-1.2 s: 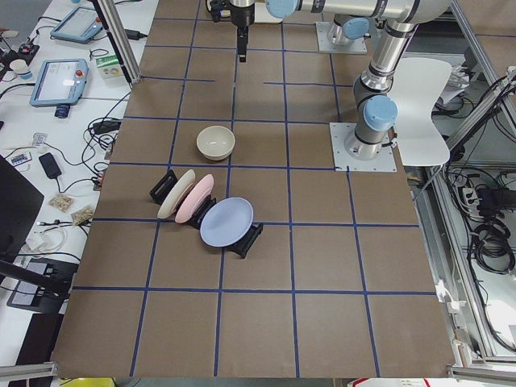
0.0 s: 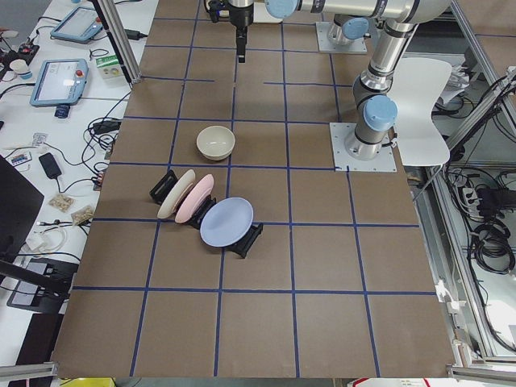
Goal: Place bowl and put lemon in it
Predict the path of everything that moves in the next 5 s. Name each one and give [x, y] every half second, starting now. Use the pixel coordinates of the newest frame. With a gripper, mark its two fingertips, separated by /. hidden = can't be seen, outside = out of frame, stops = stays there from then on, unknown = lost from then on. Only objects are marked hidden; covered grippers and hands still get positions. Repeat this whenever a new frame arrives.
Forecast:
cream bowl: [215, 143] [215, 143] [215, 143] [215, 143] [215, 143] [216, 142] [216, 141] [219, 118] [223, 95] [226, 72] [227, 73]
right black gripper: [241, 63]/[241, 60] [229, 96]/[226, 93] [220, 126]/[215, 122] [216, 151]/[211, 147] [212, 162]/[208, 157] [211, 162]/[208, 159] [210, 160]/[208, 158] [217, 135]/[215, 133] [223, 110]/[221, 107] [230, 85]/[228, 82] [227, 83]/[226, 80]

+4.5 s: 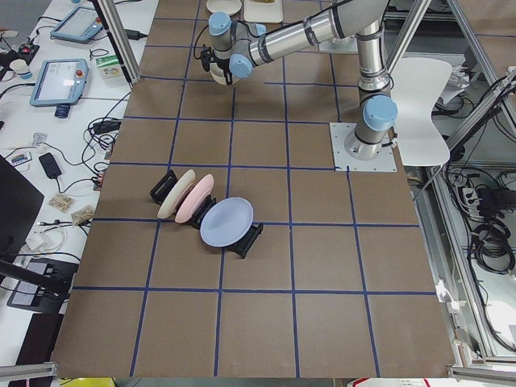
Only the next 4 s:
yellow lemon: hidden hidden [233, 9] [229, 40] [226, 66] [228, 72] stops
right black gripper: [230, 85]/[228, 82] [227, 83]/[226, 80] [225, 81]/[224, 77] [230, 76]/[228, 72] [234, 71]/[232, 68] [239, 66]/[238, 63] stops

